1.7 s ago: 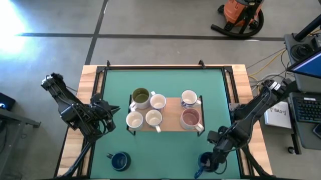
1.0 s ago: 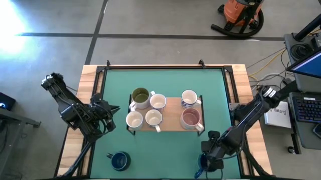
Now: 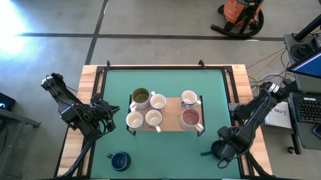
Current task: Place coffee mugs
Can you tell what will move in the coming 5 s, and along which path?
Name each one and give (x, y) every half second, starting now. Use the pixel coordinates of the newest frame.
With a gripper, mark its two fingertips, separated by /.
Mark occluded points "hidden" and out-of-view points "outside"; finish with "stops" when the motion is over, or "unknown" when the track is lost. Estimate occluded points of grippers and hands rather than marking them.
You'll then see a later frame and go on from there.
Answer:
blue speckled mug: (218, 150) (220, 148) (220, 148) (220, 148) (220, 148) (220, 148) (221, 149) (225, 146) (225, 132) (219, 113) (218, 102)
robot's right gripper: (227, 146)/(228, 146) (229, 144)/(231, 143) (230, 142)/(232, 137) (222, 138)/(221, 133) (215, 142)/(214, 138) (217, 143)/(216, 140) (221, 143)/(221, 143) (227, 142)/(227, 142) (230, 127)/(230, 127) (227, 110)/(227, 110) (224, 99)/(224, 99)

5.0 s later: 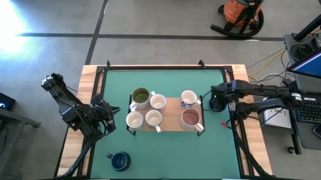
blue speckled mug: (218, 102) (206, 87) (195, 73) (183, 60) (173, 75) (173, 86) (175, 89) (174, 91) (175, 93) (175, 96) (176, 99)
white mug with blue pattern: (189, 99) (189, 99) (188, 99) (188, 99) (188, 99) (189, 100) (192, 102) (193, 102) (195, 102) stops
robot's right gripper: (224, 99)/(224, 99) (220, 86)/(220, 86) (208, 63)/(208, 63) (192, 56)/(192, 56) (181, 68)/(181, 68) (180, 78)/(180, 78) (181, 81)/(181, 81) (179, 83)/(180, 83) (180, 85)/(181, 85) (180, 89)/(180, 88) (180, 91)/(181, 91)

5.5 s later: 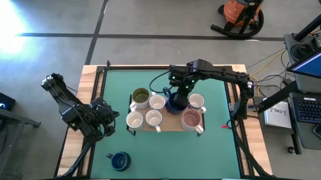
robot's left gripper: (119, 114)/(120, 114) (119, 114)/(120, 115) (119, 114)/(120, 115) (119, 115)/(119, 115) (118, 117)/(119, 117) (118, 117)/(119, 118) (119, 119)/(119, 120) (121, 122)/(121, 123) (124, 131)/(124, 132) (119, 152)/(119, 153) (117, 157)/(117, 158)
robot's right gripper: (180, 94)/(180, 94) (179, 96)/(179, 95) (178, 94)/(179, 91) (179, 89)/(180, 87) (188, 94)/(188, 91) (194, 121)/(194, 119) (201, 147)/(200, 145) (210, 157)/(208, 155) (217, 159)/(215, 157) stops

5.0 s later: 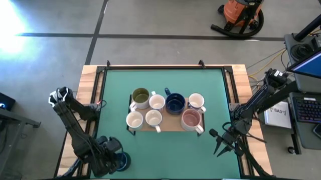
dark teal mug: (120, 161) (120, 161) (120, 161) (120, 161) (120, 161) (121, 161) (124, 161) (133, 158) (126, 154) (124, 152) (122, 152)
robot's left gripper: (117, 157)/(117, 158) (116, 156)/(117, 156) (117, 156)/(118, 157) (114, 153)/(114, 153) (115, 156)/(115, 156) (116, 154)/(117, 155) (120, 152)/(122, 155) (126, 153)/(126, 153) (119, 153)/(120, 153) (117, 151)/(118, 151) (112, 151)/(118, 153)

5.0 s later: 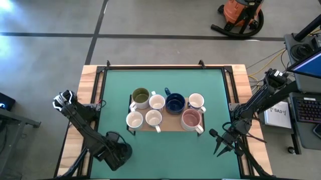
dark teal mug: (122, 152) (122, 151) (123, 152) (127, 155) (140, 158) (154, 156) (162, 151) (166, 147) (168, 145) stops
robot's left gripper: (112, 151)/(118, 153) (120, 155)/(122, 160) (122, 157)/(124, 162) (126, 164)/(126, 164) (141, 164)/(141, 164) (152, 160)/(152, 160) (160, 154)/(160, 155) (165, 151)/(165, 152) (166, 155)/(166, 156) stops

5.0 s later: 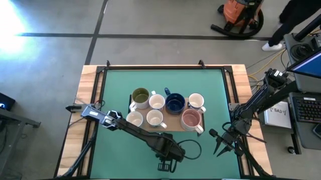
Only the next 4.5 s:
dark teal mug: (167, 144) (167, 144) (167, 144) (167, 144) (167, 144) (167, 146) (173, 149) (177, 141) (176, 133) (175, 130)
robot's left gripper: (168, 155)/(168, 156) (166, 154)/(165, 157) (166, 154)/(164, 157) (167, 153)/(165, 156) (167, 154)/(167, 155) (166, 158)/(166, 158) (168, 157)/(168, 157) (172, 148)/(172, 148) (172, 139)/(172, 139) (171, 136)/(171, 136)

